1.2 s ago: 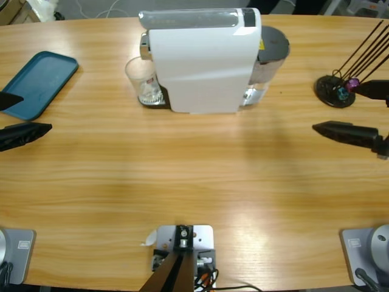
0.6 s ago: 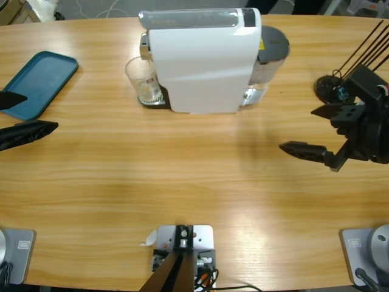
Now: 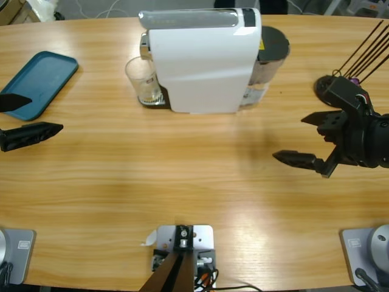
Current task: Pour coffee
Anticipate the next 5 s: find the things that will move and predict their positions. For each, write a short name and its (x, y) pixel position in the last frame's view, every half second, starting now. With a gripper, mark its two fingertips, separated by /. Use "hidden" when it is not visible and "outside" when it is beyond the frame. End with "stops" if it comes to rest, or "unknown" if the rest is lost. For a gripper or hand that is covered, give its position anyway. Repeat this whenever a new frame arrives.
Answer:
robot's left gripper: (11, 101)/(41, 130) (14, 102)/(43, 131) (16, 103)/(45, 131) (19, 104)/(48, 132) (21, 105)/(50, 133) (22, 106)/(51, 133) (21, 104)/(51, 131) (23, 105)/(52, 132) (32, 105)/(61, 131) (27, 85)/(59, 114) (63, 57)/(90, 82)

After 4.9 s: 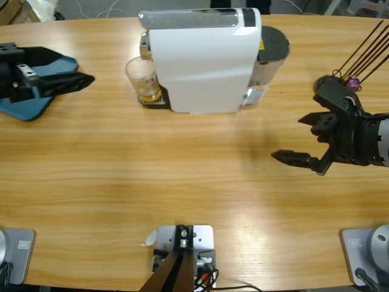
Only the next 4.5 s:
clear glass cup: (144, 80) (144, 80) (144, 80) (144, 79) (144, 79) (128, 75) (102, 70) (29, 65) (29, 75) (27, 74)
robot's left gripper: (47, 54)/(77, 78) (95, 67)/(119, 90) (119, 71)/(139, 93) (124, 63)/(143, 83) (135, 72)/(143, 80) (135, 70)/(143, 78) (96, 65)/(107, 72) (10, 62)/(25, 63) (5, 76)/(34, 73) outside/(23, 72)

